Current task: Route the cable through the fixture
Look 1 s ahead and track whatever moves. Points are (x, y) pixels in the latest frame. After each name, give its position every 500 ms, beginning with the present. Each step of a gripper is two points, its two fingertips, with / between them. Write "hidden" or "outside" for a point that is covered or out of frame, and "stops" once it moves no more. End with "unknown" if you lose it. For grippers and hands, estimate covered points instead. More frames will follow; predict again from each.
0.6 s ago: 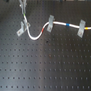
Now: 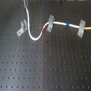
robot gripper: (25, 8)/(27, 8) (23, 7)/(25, 7) (20, 13)/(22, 12)

